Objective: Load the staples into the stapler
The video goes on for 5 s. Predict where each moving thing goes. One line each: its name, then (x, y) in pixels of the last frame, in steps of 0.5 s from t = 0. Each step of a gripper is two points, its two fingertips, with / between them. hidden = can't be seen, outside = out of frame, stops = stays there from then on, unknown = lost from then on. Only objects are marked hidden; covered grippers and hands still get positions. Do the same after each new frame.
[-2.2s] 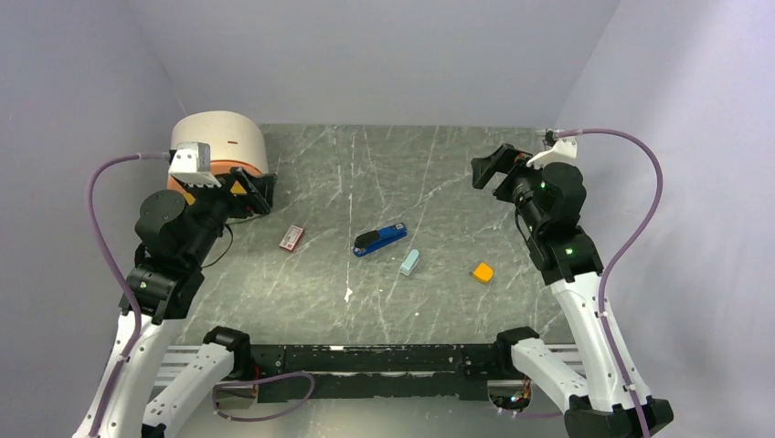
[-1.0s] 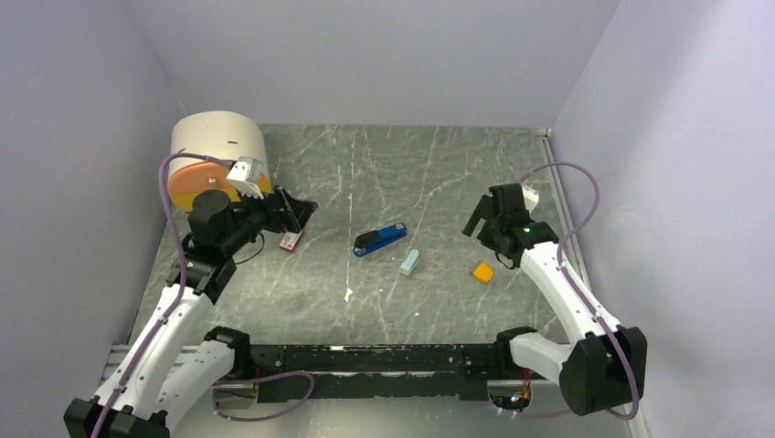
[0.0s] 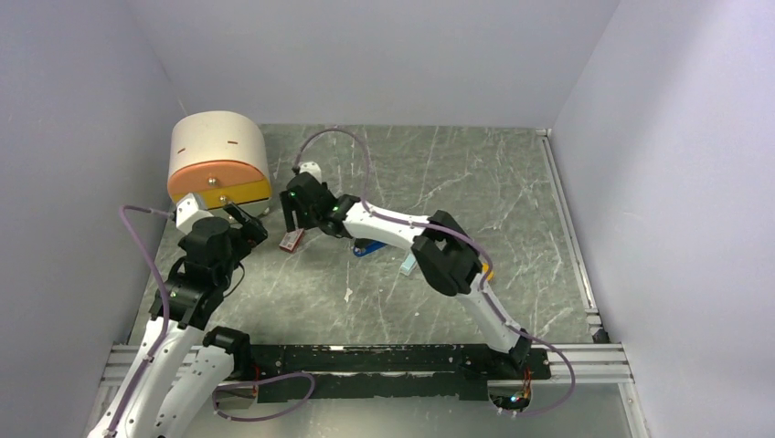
red and white staple box: (292, 238) (292, 238) (295, 244) (307, 248) stops
robot's left gripper: (230, 242)/(258, 220) (227, 240)/(255, 217) (231, 238)/(259, 216) (243, 245)/(270, 224) (260, 255)/(282, 236) (290, 264)/(300, 256) (287, 260)/(296, 253) (290, 260)/(300, 251) (302, 258)/(308, 252) stops
robot's right gripper: (288, 221)/(312, 215) (285, 223)/(302, 217) (292, 233)/(308, 228) (308, 236)/(332, 231) (319, 228)/(331, 209) (311, 253)/(308, 233) (309, 260)/(303, 238) (313, 256)/(309, 244) stops

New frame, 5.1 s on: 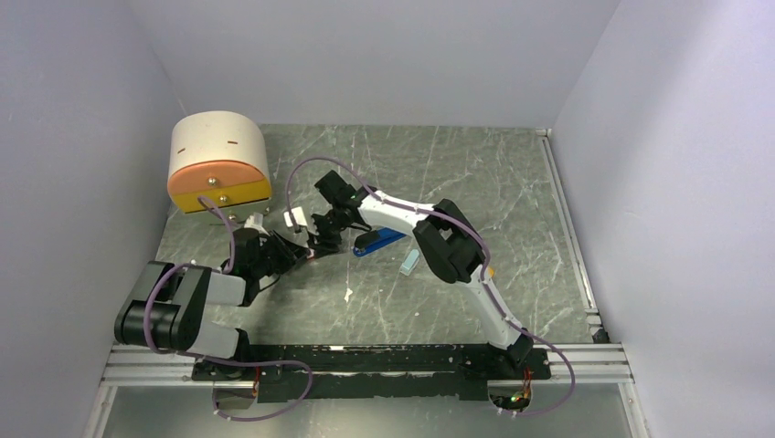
robot's right gripper: (314, 259)/(310, 246) (310, 261)/(305, 241) (324, 255)/(318, 236) (317, 255)/(314, 243) (314, 257)/(311, 239) (326, 243)/(324, 223) (326, 253)/(322, 234) (329, 251)/(324, 235) stops

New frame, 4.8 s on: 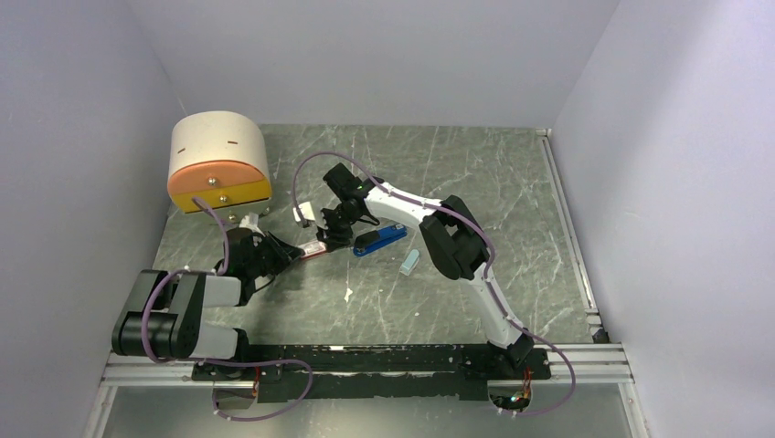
robot's right gripper: (327, 251)/(325, 241) (328, 250)/(325, 240) (333, 245)/(331, 236) (346, 240)/(342, 219) (339, 242)/(338, 222) (323, 207)/(340, 195) (329, 228)/(347, 219) (340, 234)/(348, 230) (341, 230)/(341, 230) stops

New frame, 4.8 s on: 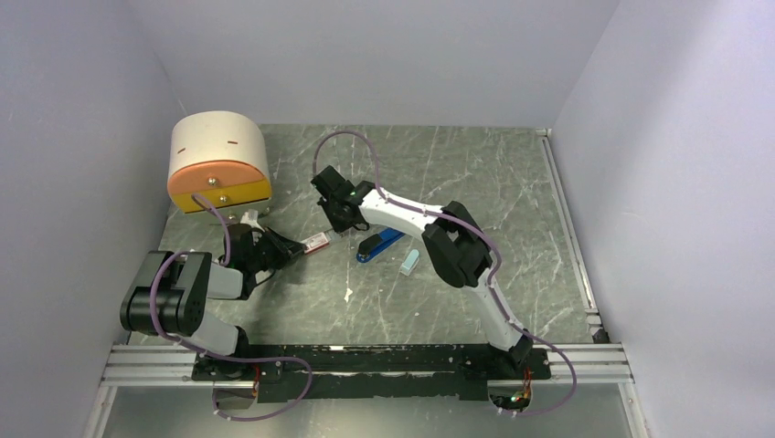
red and white staple box: (316, 242) (326, 234) (331, 231) (333, 230) (332, 231) (331, 232) (328, 235) (321, 232) stops
grey staple tray: (332, 235) (343, 226) (347, 225) (349, 224) (349, 225) (349, 225) (357, 220) (362, 218) stops
robot's left gripper: (304, 247)/(305, 246) (303, 246)/(304, 245) (305, 247)/(312, 241) (320, 238)/(324, 233) (321, 238)/(324, 235) (323, 239)/(323, 238) (320, 241)/(320, 241) (305, 241)/(310, 237) (289, 242)/(306, 230) (291, 208)/(312, 203) (305, 222)/(325, 218)
robot's right gripper: (339, 228)/(341, 227) (353, 219)/(353, 219) (363, 216)/(363, 216) (359, 217)/(359, 217) (357, 219)/(357, 219) (359, 218)/(359, 218) (370, 212)/(370, 212) (377, 209)/(382, 207) (375, 198)/(390, 195) (400, 236)/(426, 233) (400, 242)/(425, 245)

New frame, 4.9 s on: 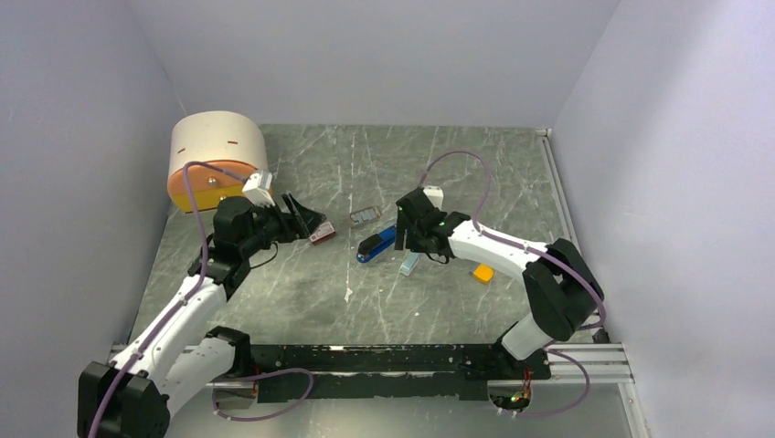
blue and black stapler: (380, 242) (380, 242) (380, 242) hidden hidden (392, 241) (398, 240) (400, 237) (401, 234) stops
robot's left gripper: (304, 219)/(324, 216) (308, 233)/(329, 227) (296, 248)/(316, 236) (303, 254)/(322, 243) (328, 261)/(347, 253) (351, 260)/(365, 255) (366, 256)/(380, 251) (381, 258)/(392, 255) (386, 258)/(395, 256) stops
robot's right gripper: (401, 243)/(426, 245) (364, 244)/(388, 237) (359, 243)/(385, 242) (366, 248)/(382, 247) (381, 246)/(402, 247) (385, 245)/(400, 246) (392, 245)/(402, 247) (401, 244)/(410, 248) (398, 242)/(406, 246) (399, 243)/(407, 248) (414, 228)/(422, 232)

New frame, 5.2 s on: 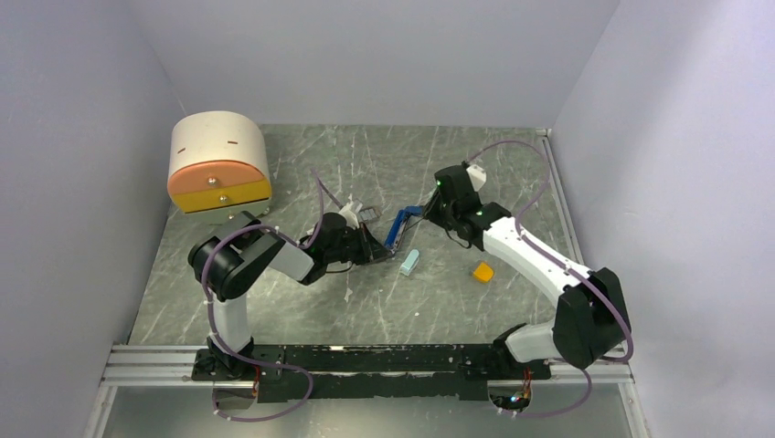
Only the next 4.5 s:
robot's left gripper: (391, 255)/(391, 255) (390, 260)/(391, 260) (391, 262)/(392, 261) (392, 263)/(393, 263) (391, 264)/(392, 263) (391, 263)/(392, 262) (392, 263)/(392, 262) (391, 263)/(392, 263) (388, 267)/(392, 264) (379, 268)/(387, 263)
robot's right gripper: (426, 209)/(434, 213) (443, 185)/(450, 189) (445, 181)/(452, 184) (442, 177)/(450, 180) (433, 176)/(456, 184) (416, 195)/(438, 202) (400, 216)/(420, 223) (402, 221)/(415, 226) (405, 219)/(411, 221) (423, 205)/(429, 206)

